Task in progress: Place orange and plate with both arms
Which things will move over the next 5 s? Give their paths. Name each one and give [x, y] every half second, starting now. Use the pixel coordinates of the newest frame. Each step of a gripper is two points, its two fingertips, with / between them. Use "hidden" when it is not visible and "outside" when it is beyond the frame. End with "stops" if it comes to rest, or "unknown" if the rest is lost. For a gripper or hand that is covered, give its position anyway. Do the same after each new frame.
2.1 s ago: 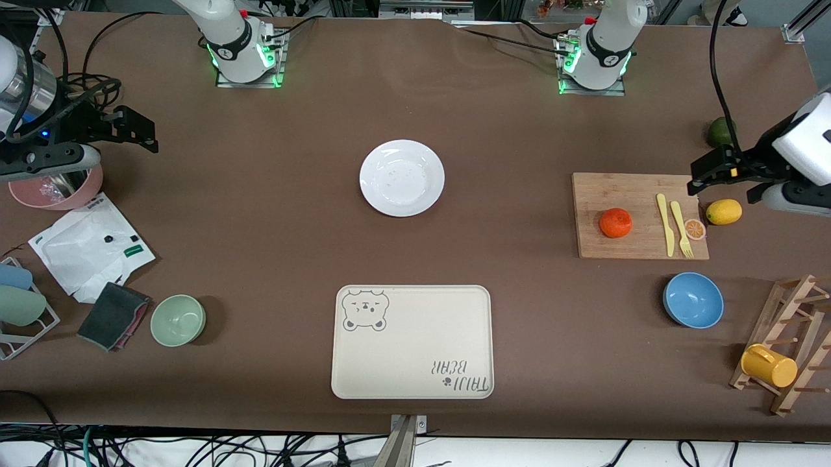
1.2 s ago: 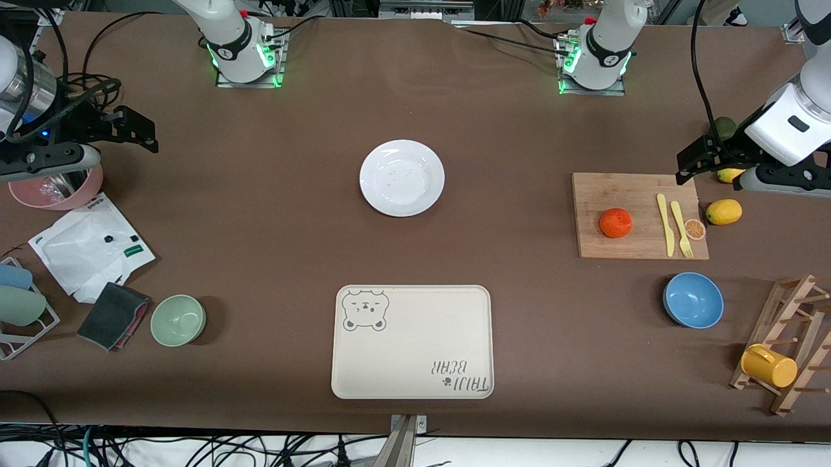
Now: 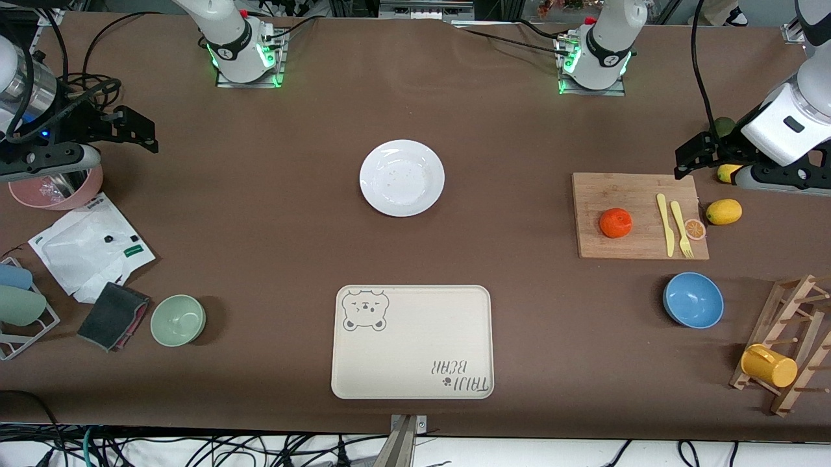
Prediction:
orange: [615, 223] [615, 223] [615, 223] [615, 223] [615, 223] [615, 223] [615, 223] [615, 223] [616, 223] [590, 216] [518, 197]
robot's left gripper: [678, 174]/[730, 179] [678, 174]/[730, 179] [668, 180]/[717, 185] [641, 211]/[684, 216] [615, 221]/[654, 225] [601, 220]/[636, 224] [598, 221]/[633, 226] [601, 222]/[635, 227] [604, 224]/[633, 229] [585, 220]/[617, 225] [489, 189]/[521, 190]

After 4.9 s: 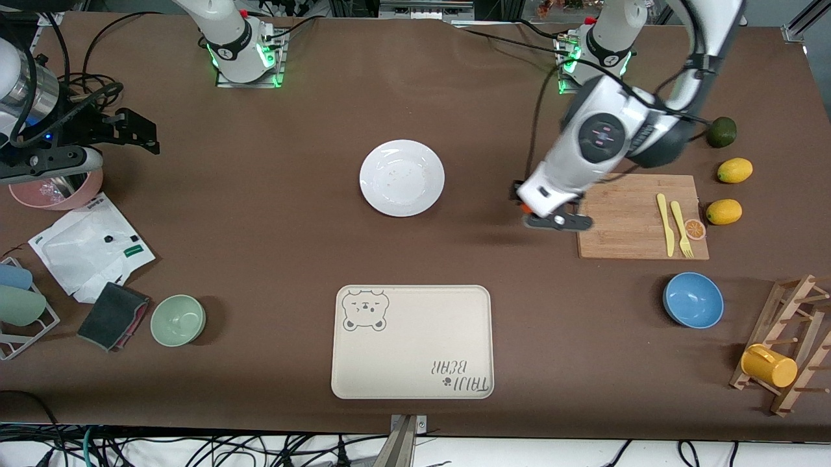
orange: [531, 200] [489, 192] [447, 183] [405, 175] stops
robot's left gripper: [520, 200]/[552, 202] [432, 175]/[463, 173] [396, 169]/[424, 167] [393, 177]/[419, 173] [392, 180]/[423, 175] [392, 186]/[426, 180] [445, 199]/[484, 198] [518, 210]/[563, 216] [575, 204]/[626, 208] [651, 192]/[707, 196] [682, 179]/[733, 178]
robot's right gripper: [102, 158]/[155, 149] [103, 158]/[155, 150] [102, 158]/[154, 150] [104, 159]/[156, 150] [121, 158]/[170, 148] [141, 162]/[187, 149] [207, 178]/[240, 165] [268, 188]/[288, 176] [296, 201]/[308, 190] [318, 205]/[328, 192] [338, 206]/[347, 194]

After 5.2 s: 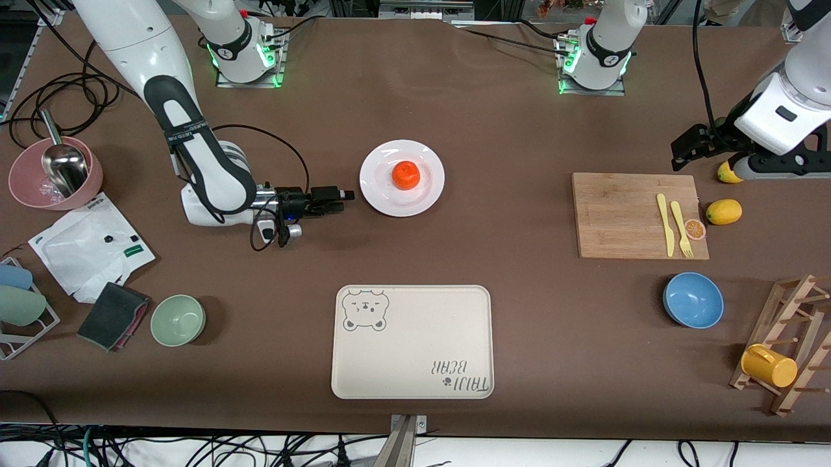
orange: [405, 175] [405, 175] [405, 175] [405, 175] [406, 175] [408, 174] [410, 176] [414, 181] [419, 189] [423, 236] [418, 296]
white plate: [401, 178] [401, 178] [401, 178] [401, 178] [402, 178] [403, 178] [405, 180] [409, 183] [412, 190] [416, 237] [412, 295]
robot's right gripper: [344, 206]/[354, 195] [353, 201]/[365, 192] [364, 198]/[378, 188] [361, 195]/[375, 185] [365, 191]/[375, 183] [367, 189]/[374, 183] [370, 187]/[373, 184] [372, 186]/[373, 185] [377, 196]/[377, 196] [372, 242]/[373, 241] [368, 300]/[368, 300]

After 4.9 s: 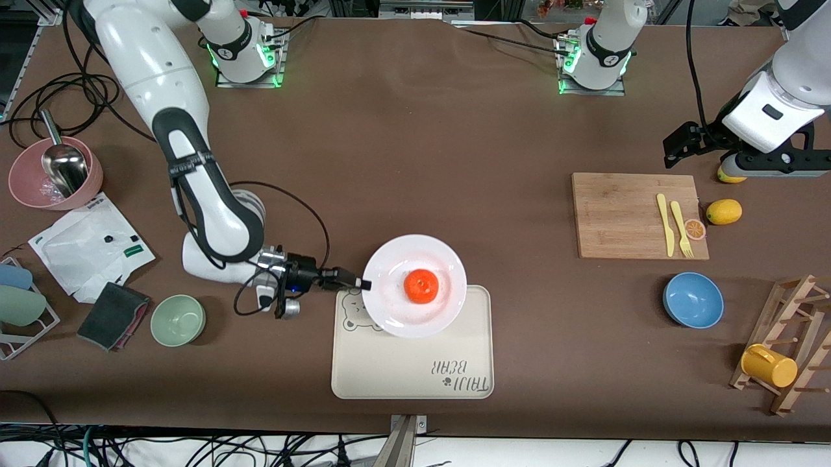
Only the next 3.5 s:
orange: [421, 287] [414, 316] stops
white plate: [414, 285] [408, 314] stops
robot's right gripper: [371, 285]/[371, 285] [368, 313]/[369, 312] [368, 315]/[369, 315] [361, 320]/[369, 318] [335, 322]/[351, 313] [267, 260]/[290, 244] [169, 196]/[206, 181] [116, 153]/[166, 145]

